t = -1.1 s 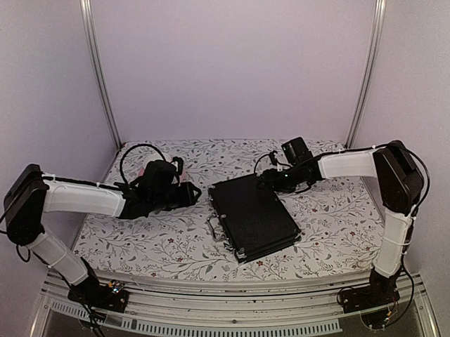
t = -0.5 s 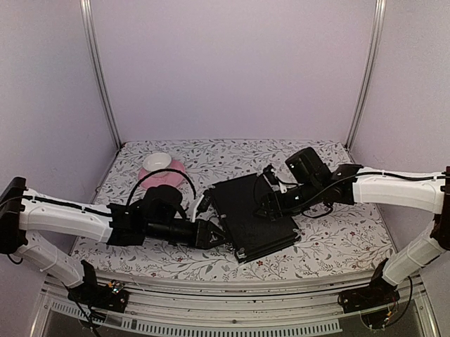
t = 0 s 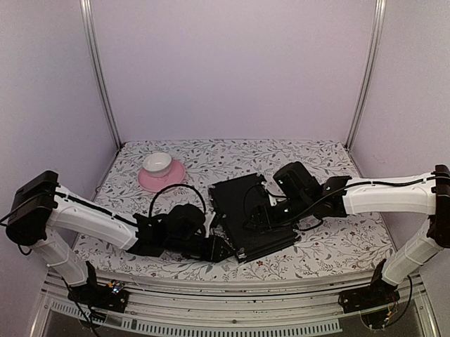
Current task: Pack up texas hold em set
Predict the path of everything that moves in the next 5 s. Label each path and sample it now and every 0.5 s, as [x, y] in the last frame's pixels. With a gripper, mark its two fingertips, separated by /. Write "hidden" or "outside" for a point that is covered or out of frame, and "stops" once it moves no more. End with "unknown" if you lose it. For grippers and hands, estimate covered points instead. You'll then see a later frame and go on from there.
robot's left gripper: [228, 253]/[234, 253] [233, 244]/[239, 244] [220, 256]/[226, 257] [229, 257]/[234, 257] [227, 255]/[233, 256] [226, 254]/[231, 255] [235, 253]/[237, 253] [238, 251]/[239, 251] [207, 227]/[218, 229] [163, 174]/[180, 171] [94, 184]/[110, 176]
robot's right gripper: [243, 228]/[259, 226] [243, 229]/[260, 228] [243, 229]/[260, 228] [244, 230]/[261, 229] [251, 224]/[269, 223] [285, 214]/[304, 216] [287, 225]/[302, 227] [287, 223]/[301, 225] [291, 206]/[310, 209] [298, 165]/[319, 171] [350, 176]/[369, 184]

